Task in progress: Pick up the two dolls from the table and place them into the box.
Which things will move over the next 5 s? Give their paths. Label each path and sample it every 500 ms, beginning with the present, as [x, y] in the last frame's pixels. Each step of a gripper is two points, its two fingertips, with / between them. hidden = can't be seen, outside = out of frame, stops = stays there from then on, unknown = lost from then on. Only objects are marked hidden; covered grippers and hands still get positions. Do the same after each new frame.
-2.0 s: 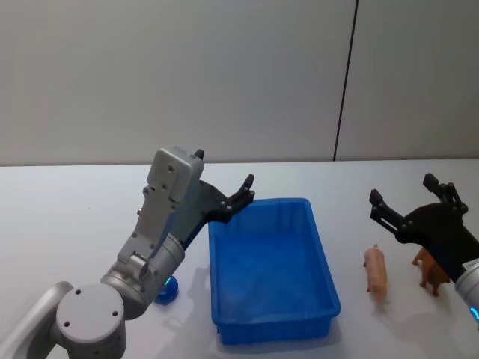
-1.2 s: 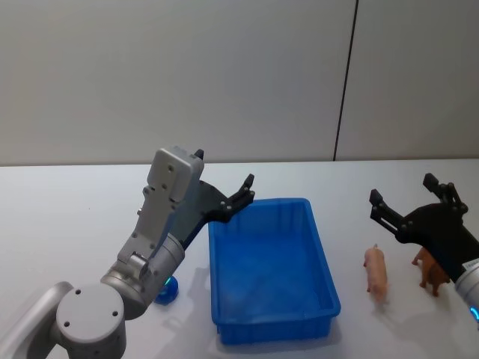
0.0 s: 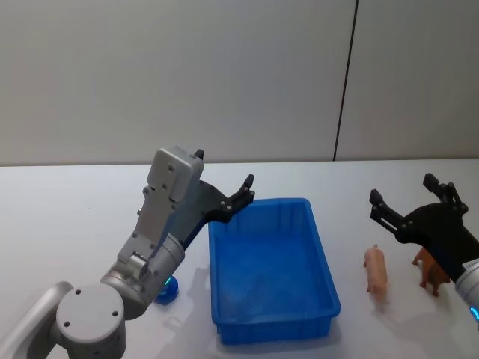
robot's right gripper: [374, 193]/[425, 177] [374, 193]/[425, 177] [374, 193]/[425, 177] [374, 193]/[425, 177] [374, 193]/[425, 177] [374, 193]/[425, 177] [383, 201]/[435, 185] [409, 220]/[463, 206] [424, 251]/[478, 241] [431, 272]/outside [426, 269]/[477, 262]

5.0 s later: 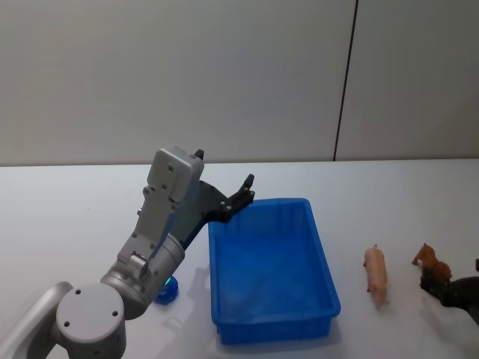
brown toy lion: [432, 269] [432, 269] [431, 268] [422, 243] [413, 217] [403, 192] [356, 185] [320, 230] [285, 276] [263, 304] [263, 304]
robot's right gripper: [426, 269]/[477, 262] [413, 267]/[461, 260] [415, 265]/[445, 260] [419, 260]/[439, 256] [417, 229]/[438, 224] [391, 191]/[411, 184] [342, 184]/[361, 176] [292, 212]/[308, 204] [256, 245]/[281, 230] [247, 250]/[281, 230] [278, 220]/[314, 200]

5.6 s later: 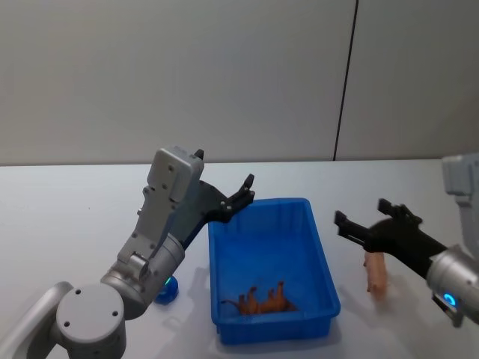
pink toy pig: [376, 273] [376, 273] [376, 273] [376, 273] [376, 273] [376, 273] [376, 273] [375, 273] [374, 271] [372, 245] [358, 210]
robot's right gripper: [338, 215]/[379, 203] [368, 253]/[411, 248] [367, 266]/[410, 262] [357, 268]/[401, 265] [352, 265]/[396, 263] [349, 260]/[392, 258] [351, 262]/[394, 261] [355, 264]/[386, 263] [363, 264]/[378, 264] [363, 240]/[378, 240] [351, 201]/[365, 199]

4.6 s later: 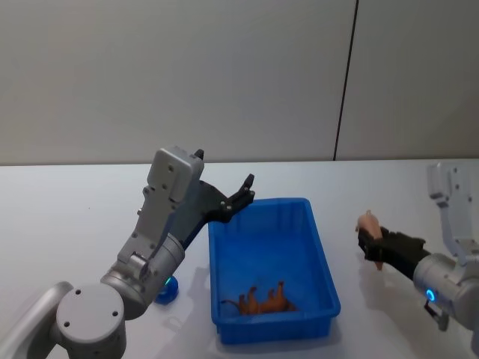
pink toy pig: [372, 239] [354, 203] [321, 212] [302, 253] [299, 285] stops
robot's left gripper: [201, 149]/[249, 173] [201, 149]/[249, 173] [201, 149]/[249, 173] [201, 149]/[249, 173] [201, 149]/[249, 173] [201, 149]/[249, 173] [201, 149]/[249, 173] [201, 149]/[249, 173] [201, 149]/[249, 173] [193, 156]/[241, 182] [170, 187]/[218, 210]
robot's right gripper: [363, 232]/[378, 231] [345, 196]/[359, 193] [313, 204]/[326, 200] [288, 247]/[304, 242] [272, 271]/[303, 260] [270, 261]/[305, 247] [291, 219]/[328, 204] [334, 194]/[375, 184] [380, 182]/[426, 179] [408, 180]/[457, 180] [418, 180]/[468, 181]

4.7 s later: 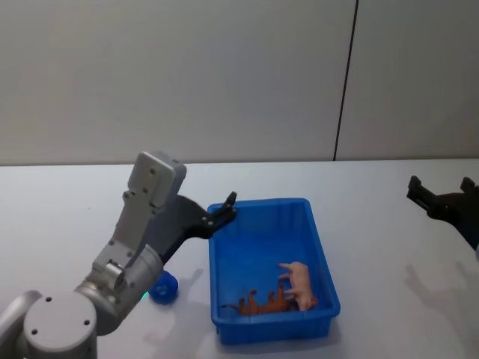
round blue toy: [163, 287] [163, 287] [163, 287] [163, 287] [163, 287] [163, 287] [163, 287] [163, 281] [162, 265] [162, 249] [189, 217]
robot's left gripper: [184, 166]/[232, 191] [162, 203]/[210, 226] [145, 247]/[191, 267] [135, 265]/[180, 283] [138, 270]/[182, 284] [138, 276]/[181, 289] [144, 273]/[186, 285] [151, 274]/[182, 283] [156, 274]/[178, 280] [154, 244]/[172, 249] [172, 193]/[186, 198]

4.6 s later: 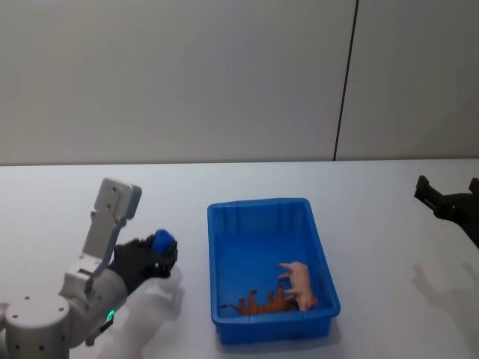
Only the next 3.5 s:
round blue toy: [162, 246] [195, 210] [229, 174] [250, 193] [270, 212] [268, 238] [250, 270] [239, 289]
robot's left gripper: [154, 236]/[172, 241] [178, 187]/[191, 191] [223, 163]/[233, 168] [269, 180]/[276, 184] [284, 208]/[290, 213] [267, 189]/[282, 199] [253, 177]/[284, 197] [238, 164]/[274, 186]

